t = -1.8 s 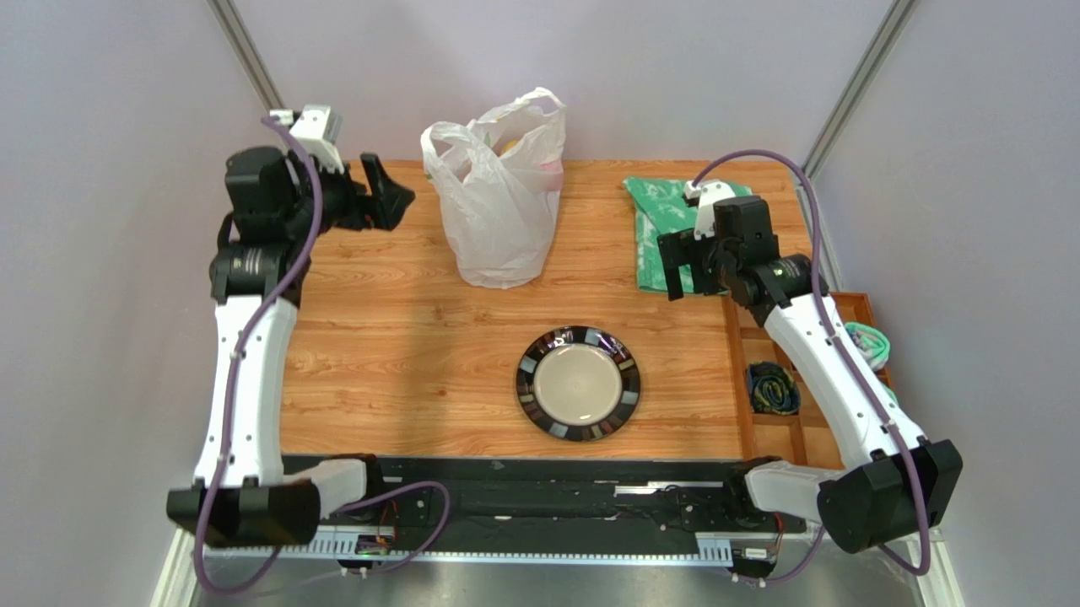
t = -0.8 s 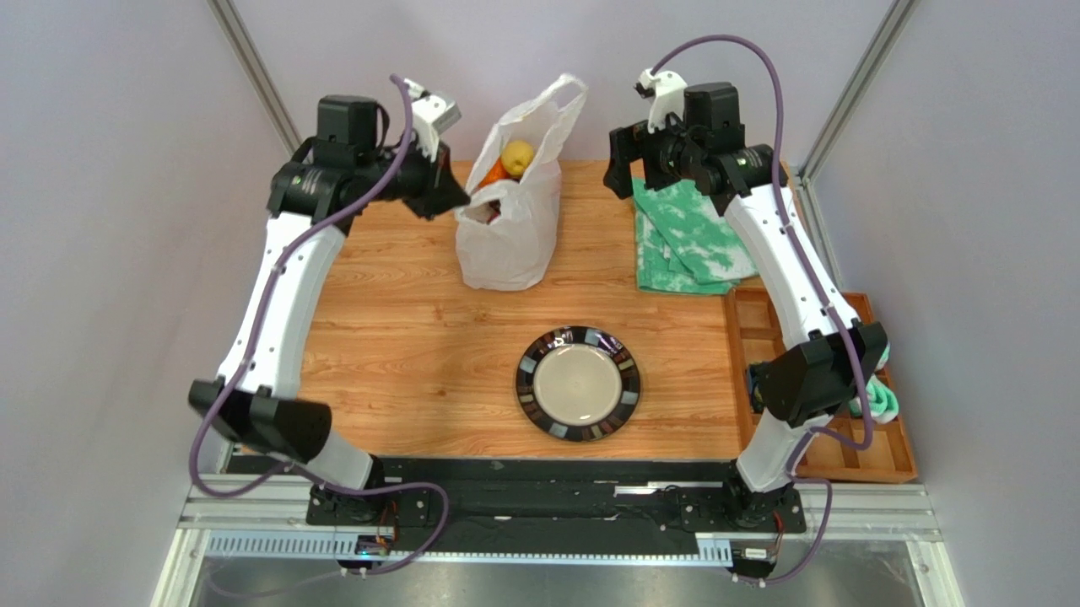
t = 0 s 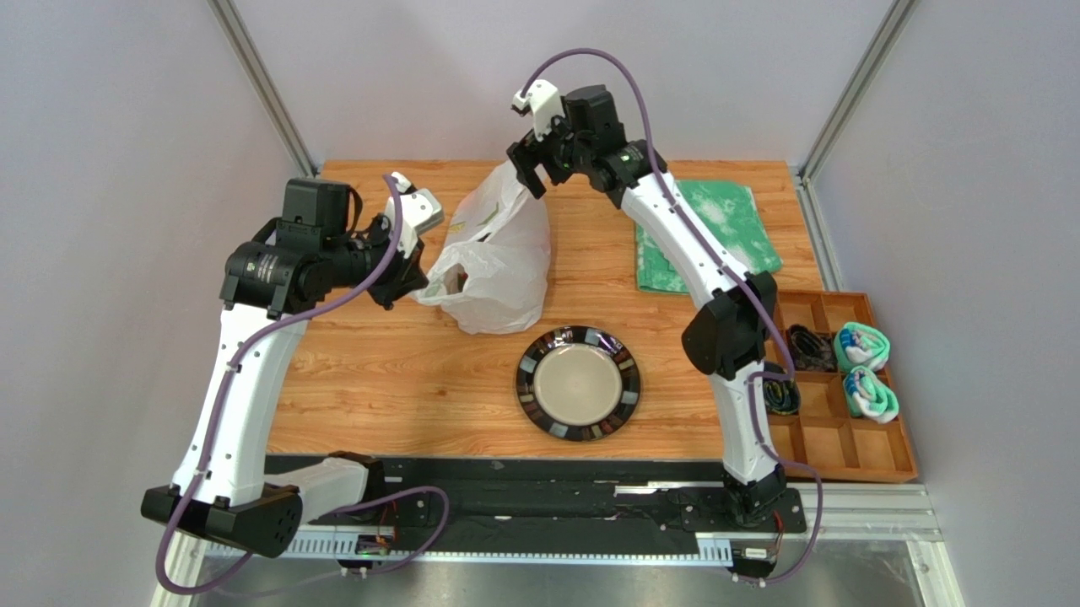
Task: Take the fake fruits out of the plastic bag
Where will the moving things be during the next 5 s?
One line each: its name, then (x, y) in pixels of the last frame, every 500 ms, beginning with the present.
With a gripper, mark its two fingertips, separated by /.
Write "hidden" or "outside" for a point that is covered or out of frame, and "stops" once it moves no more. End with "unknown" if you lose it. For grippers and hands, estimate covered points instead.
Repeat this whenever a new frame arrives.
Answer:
white plastic bag: (496, 256) (497, 216) (508, 211) (512, 273) (510, 270) (514, 275) (517, 286) (509, 287) (512, 283) (515, 283) (528, 270)
red-yellow lychee bunch: (467, 282) hidden hidden hidden (496, 283) (499, 285) (502, 286) (492, 286) (488, 283) (491, 283) (498, 276)
robot's left gripper: (428, 282)/(428, 282) (426, 238)/(426, 238) (429, 105)/(429, 105) (425, 333)/(425, 333) (411, 317)/(444, 346) (438, 329)/(464, 314) (456, 284)/(467, 270) (402, 313)/(402, 313) (344, 332)/(344, 332) (409, 340)/(429, 320) (444, 312)/(444, 312)
robot's right gripper: (524, 176)/(555, 146) (546, 113)/(546, 113) (601, 116)/(602, 115) (599, 276)/(628, 260) (566, 292)/(580, 270) (539, 283)/(546, 274) (515, 289)/(523, 281) (498, 314)/(505, 304) (523, 302)/(530, 291) (508, 289)/(530, 256) (569, 257)/(593, 234)

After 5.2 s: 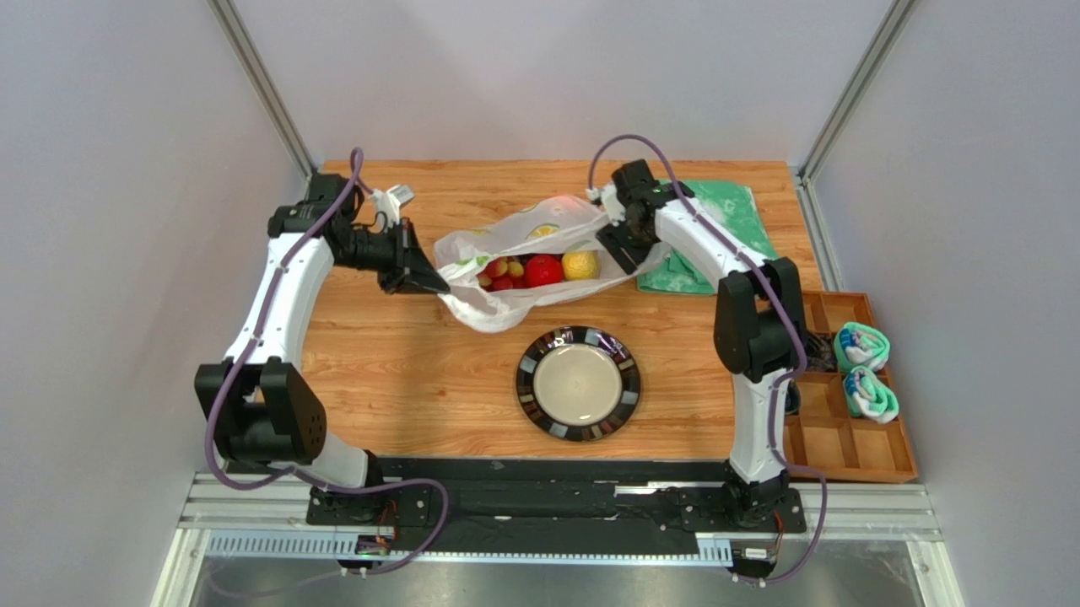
white plastic bag: (533, 265) (578, 281) (590, 292) (579, 297) (574, 298) (577, 289) (574, 274) (574, 280) (567, 294) (556, 301) (552, 302)
red-yellow lychee bunch: (501, 273) (553, 283) (550, 280) (550, 285) (549, 286) (550, 288) (551, 279) (553, 291) (553, 308) (548, 309) (534, 309)
yellow lemon: (580, 265) (637, 281) (635, 287) (631, 288) (621, 290) (628, 289) (629, 287) (629, 287) hidden hidden hidden
red apple: (543, 271) (597, 285) (594, 290) (592, 292) (585, 295) (591, 292) (594, 288) (592, 288) hidden hidden hidden
robot's left gripper: (450, 290)/(450, 290) (498, 287)/(498, 287) (489, 291)/(489, 291) (487, 298)/(487, 298) (489, 294)/(489, 294) (490, 283)/(490, 283) (491, 237)/(491, 237) (476, 291)/(476, 291) (435, 331)/(435, 331) (433, 336)/(433, 336) (437, 343)/(437, 343)
robot's right gripper: (633, 273)/(658, 254) (673, 304)/(704, 283) (588, 289)/(605, 268) (549, 274)/(563, 254) (545, 288)/(560, 269) (547, 275)/(555, 265) (576, 265)/(578, 262) (557, 273)/(561, 269) (505, 319)/(510, 312) (524, 315)/(540, 289) (526, 301)/(541, 276)

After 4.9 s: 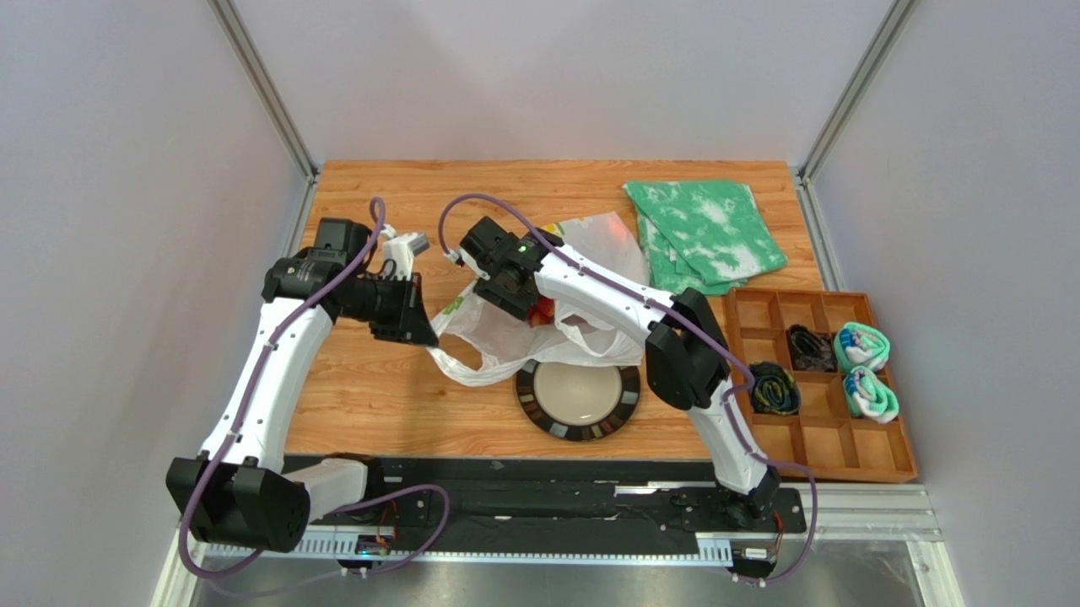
white plastic bag: (553, 302) (543, 302) (547, 300) (556, 286) (573, 291) (555, 266) (553, 238) (557, 238) (558, 241) stops
red-yellow lychee bunch: (537, 309) (523, 309) (521, 312) (544, 303) (574, 316) (567, 341) (515, 311) (552, 396) (597, 389) (588, 389) (576, 384)
yellow lemon: hidden hidden hidden (613, 298) (616, 305) hidden hidden (586, 303) hidden hidden hidden
robot's left gripper: (437, 343)/(437, 343) (431, 342)/(431, 342) (443, 314)/(443, 314) (447, 267)/(447, 267) (457, 257)/(457, 257) (489, 205)/(489, 205) (484, 217)/(484, 217) (483, 219)/(483, 219) (483, 219)/(483, 219) (484, 228)/(484, 228) (483, 238)/(483, 238)
robot's right gripper: (528, 306)/(542, 281) (535, 296)/(546, 277) (523, 299)/(531, 284) (549, 282)/(558, 264) (582, 297)/(588, 277) (591, 317)/(593, 297) (568, 275)/(574, 250) (567, 380)/(567, 358) (598, 370)/(600, 351) (604, 368)/(610, 331) (577, 290)/(589, 261)

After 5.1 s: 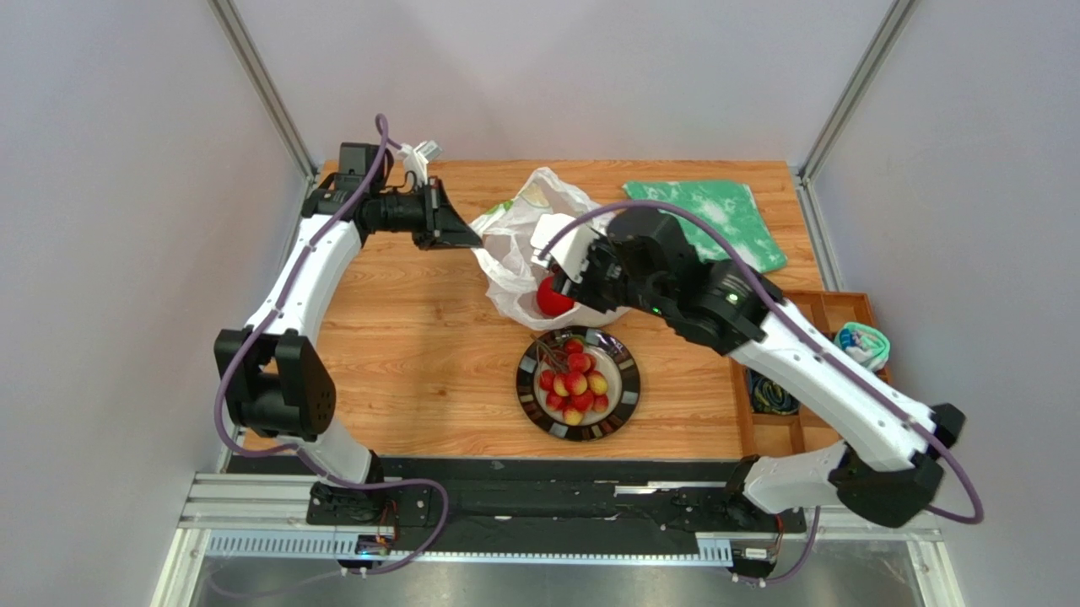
white plastic bag: (552, 248) (582, 278) (587, 283) (579, 287) (584, 280) (579, 270) (580, 268) (580, 267) (580, 275) stops
yellow lemon: hidden (604, 305) (609, 305) (608, 299) (595, 284) (610, 322) (622, 363) stops
robot's left gripper: (482, 242)/(482, 242) (476, 267)/(476, 267) (507, 307)/(507, 307) (508, 312)/(508, 312) (510, 305)/(510, 305) (515, 268)/(515, 268) (506, 266)/(506, 266) (504, 271)/(504, 271) (500, 291)/(500, 291) stops
robot's right gripper: (571, 280)/(580, 258) (659, 300)/(662, 296) (619, 278)/(636, 253) (607, 318)/(626, 292) (599, 300)/(613, 280) (621, 355)/(625, 322) (636, 381)/(638, 352) (612, 379)/(623, 335) (580, 285)/(592, 253) (588, 294)/(601, 262) (571, 308)/(582, 278)

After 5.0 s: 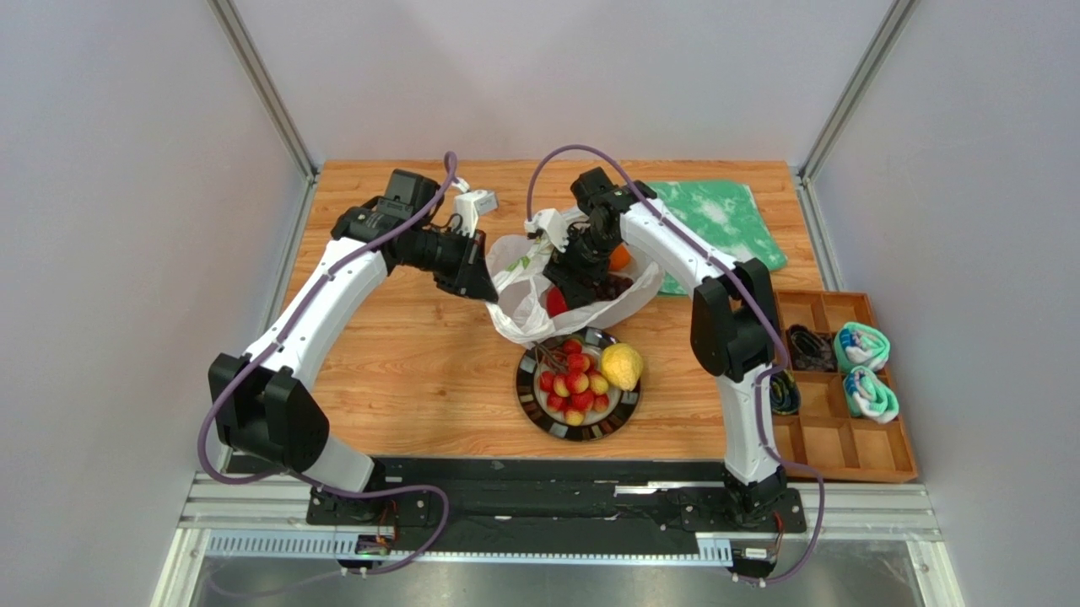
white plastic bag: (574, 278) (571, 278) (572, 277) (589, 275) (624, 271) (624, 284) (614, 303) (609, 309) (609, 304) (618, 296) (612, 303)
red apple: (565, 300) (562, 299) (560, 299) (560, 300) hidden (613, 303) stops
dark purple grapes: (597, 282) (590, 279) (585, 277) (598, 277) (631, 279) stops
robot's left gripper: (497, 299)/(497, 299) (497, 300)/(497, 300) (496, 299)/(496, 299) (496, 300)/(496, 300) (527, 253)/(527, 253) (521, 289)/(521, 289) (501, 358)/(501, 358) (512, 348)/(512, 348) (514, 343)/(514, 343) (525, 315)/(525, 315) (515, 326)/(515, 326)
robot's right gripper: (571, 308)/(582, 278) (560, 312)/(569, 286) (564, 298)/(567, 288) (584, 286)/(589, 273) (723, 301)/(735, 294) (633, 315)/(653, 295) (627, 313)/(651, 294) (599, 303)/(625, 286) (608, 305)/(620, 297) (622, 263)/(635, 249) (607, 306)/(626, 287)

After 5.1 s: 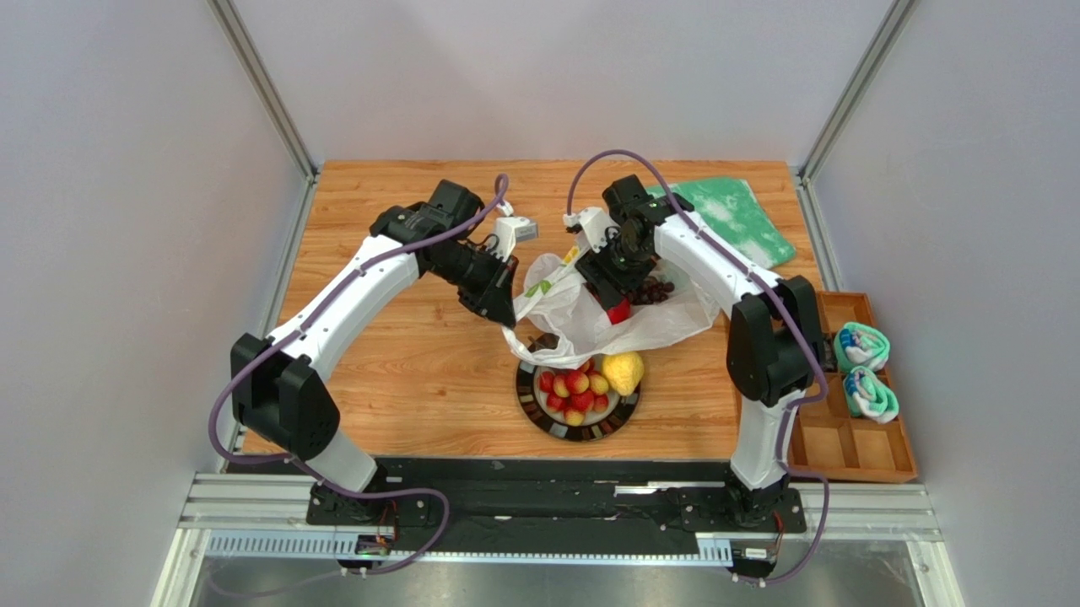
white plastic bag: (611, 303) (608, 303) (608, 297) (605, 286) (611, 285) (610, 284) (603, 289) (598, 283) (607, 277) (605, 275) (599, 273)
red apple: (614, 307) (614, 302) (616, 308) (612, 376) (614, 410) (614, 404) stops
dark purple grapes: (634, 285) (634, 283) (629, 279) (627, 276) (624, 275) (620, 273) (613, 275) (607, 273) (617, 276) (612, 275) (604, 272)
robot's left gripper: (515, 326)/(515, 326) (515, 328)/(515, 328) (519, 327)/(519, 327) (522, 311)/(522, 311) (514, 314)/(514, 314) (514, 313)/(514, 313) (517, 310)/(517, 310) (506, 318)/(506, 318) (520, 305)/(520, 305) (530, 285)/(530, 285) (527, 291)/(527, 291)
robot's right gripper: (606, 308)/(626, 287) (606, 306)/(620, 291) (616, 279)/(631, 262) (633, 428)/(631, 402) (618, 414)/(616, 389) (612, 414)/(612, 363) (608, 298)/(625, 264) (640, 243)/(657, 225) (630, 258)/(643, 243) (623, 245)/(623, 245) (628, 251)/(645, 231)

